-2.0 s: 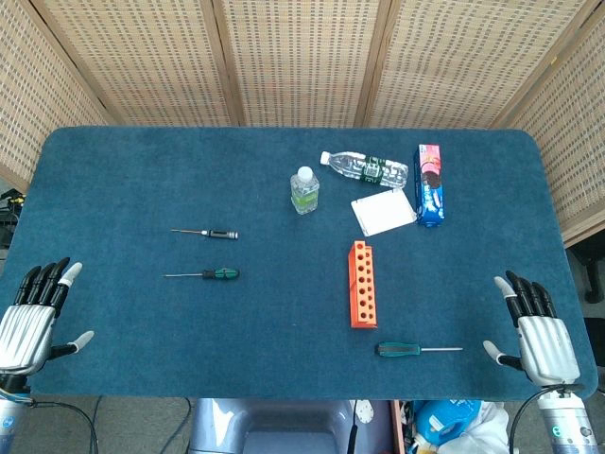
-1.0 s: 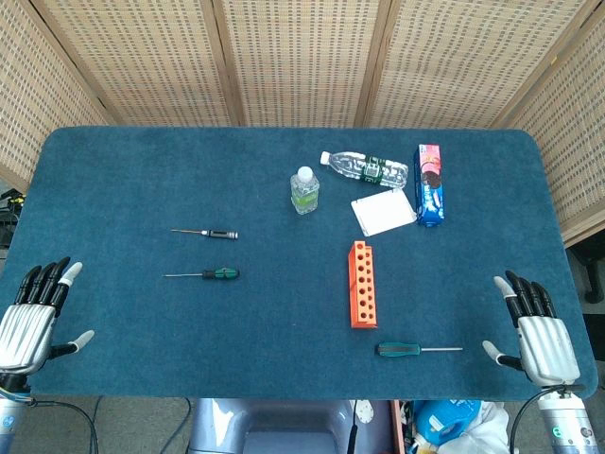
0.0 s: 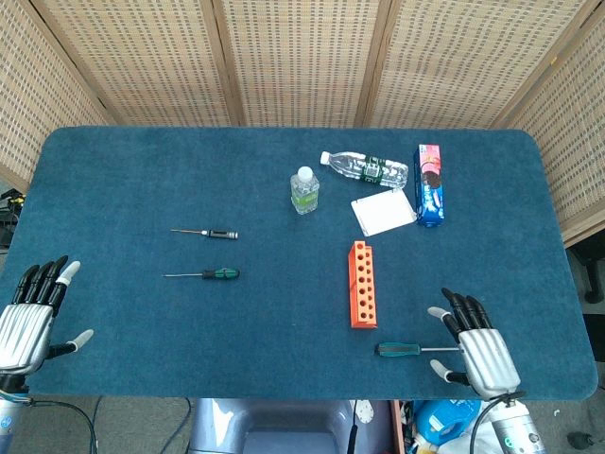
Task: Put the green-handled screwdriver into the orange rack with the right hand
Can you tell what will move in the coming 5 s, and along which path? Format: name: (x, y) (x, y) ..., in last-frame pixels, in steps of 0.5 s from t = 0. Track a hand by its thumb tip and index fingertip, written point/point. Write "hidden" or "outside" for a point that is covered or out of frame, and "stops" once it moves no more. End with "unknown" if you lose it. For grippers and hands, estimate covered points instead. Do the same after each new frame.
large green-handled screwdriver: (419, 349) (419, 349) (419, 349) (419, 349) (419, 349) (419, 349) (419, 349) (419, 351) (424, 311) (428, 288) (415, 275)
right robot hand: (432, 361)/(429, 310) (404, 365)/(400, 326) (393, 367)/(390, 334) (387, 367)/(385, 337) (391, 366)/(389, 338) (391, 365)/(390, 340) (389, 361)/(389, 340) (389, 359)/(390, 341) (409, 321)/(414, 303) (419, 296)/(426, 277) (410, 283)/(418, 264)

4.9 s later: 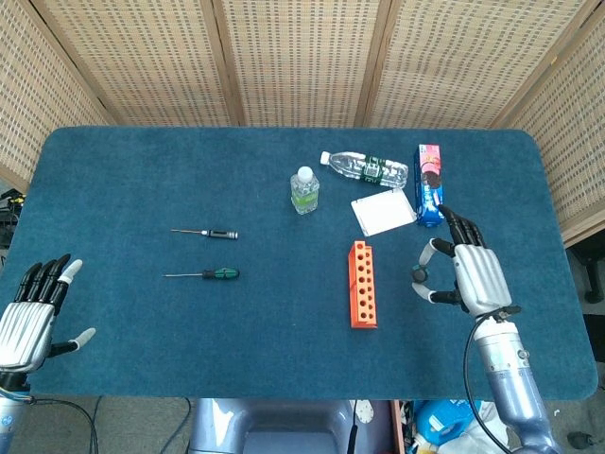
large green-handled screwdriver: (420, 276) (398, 270) (378, 267) (370, 269) (372, 269) (372, 269) (368, 269) (366, 267) (366, 266) (366, 270) (367, 264)
right robot hand: (414, 284)/(422, 265) (393, 279)/(402, 259) (375, 275)/(384, 254) (369, 272)/(380, 252) (370, 272)/(382, 252) (369, 273)/(381, 253) (364, 272)/(378, 252) (362, 270)/(374, 249) (362, 269)/(374, 249) (362, 273)/(374, 253) (362, 267)/(375, 247)

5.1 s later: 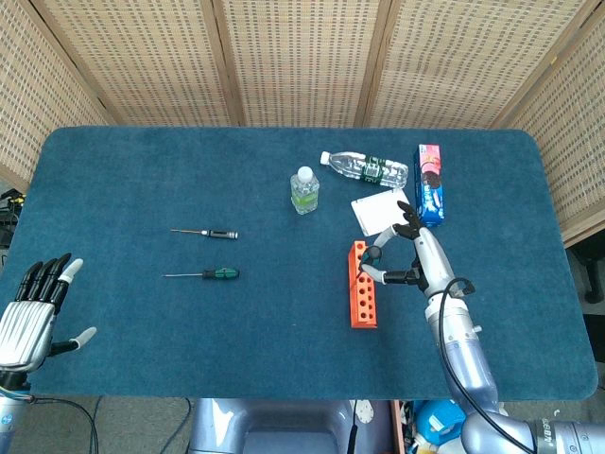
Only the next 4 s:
large green-handled screwdriver: (367, 263) (372, 262) (372, 263) (368, 265) (364, 270) (361, 277) (358, 281) (361, 283) (362, 284)
right robot hand: (362, 266)/(375, 246) (369, 264)/(381, 244) (368, 266)/(380, 246) (364, 268)/(377, 248) (360, 274)/(373, 253) (356, 282)/(368, 262) (354, 287)/(363, 267) (356, 286)/(364, 256) (399, 286)/(409, 241)

